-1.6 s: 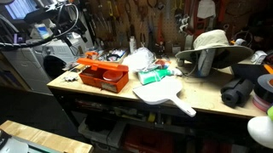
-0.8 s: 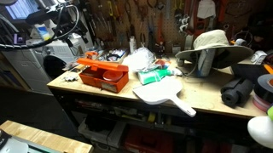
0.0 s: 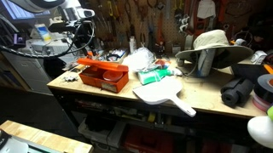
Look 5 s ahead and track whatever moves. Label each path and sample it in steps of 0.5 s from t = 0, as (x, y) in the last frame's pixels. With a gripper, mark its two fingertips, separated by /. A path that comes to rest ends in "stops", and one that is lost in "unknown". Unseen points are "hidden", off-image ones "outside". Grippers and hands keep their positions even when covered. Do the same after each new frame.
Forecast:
gripper: (96, 55)/(87, 55) (96, 59)/(95, 59) (99, 61)/(99, 61) (98, 65)/(98, 65) (98, 70)/(98, 70) (99, 72)/(98, 72) (101, 71)/(100, 71) (101, 70)/(101, 70) (102, 70)/(101, 70) (100, 68)/(100, 68) (99, 68)/(99, 68)

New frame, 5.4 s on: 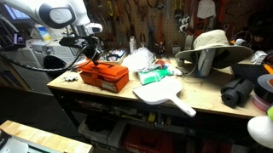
orange toolbox: (103, 77) (103, 77) (104, 77) (105, 77) (108, 74) (109, 74) stops
gripper: (97, 65)/(97, 65) (96, 67)/(95, 67) (96, 73)/(96, 73) (96, 73)/(96, 73) (101, 70)/(101, 70) (104, 69)/(101, 69) (108, 74)/(98, 76) (113, 72)/(100, 78) (116, 71)/(105, 78) stops

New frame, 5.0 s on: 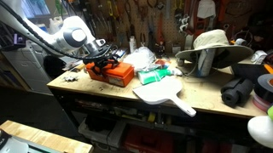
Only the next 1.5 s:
gripper: (115, 72)/(107, 78) (113, 70)/(100, 76) (106, 67)/(92, 71) (87, 56)/(74, 57)

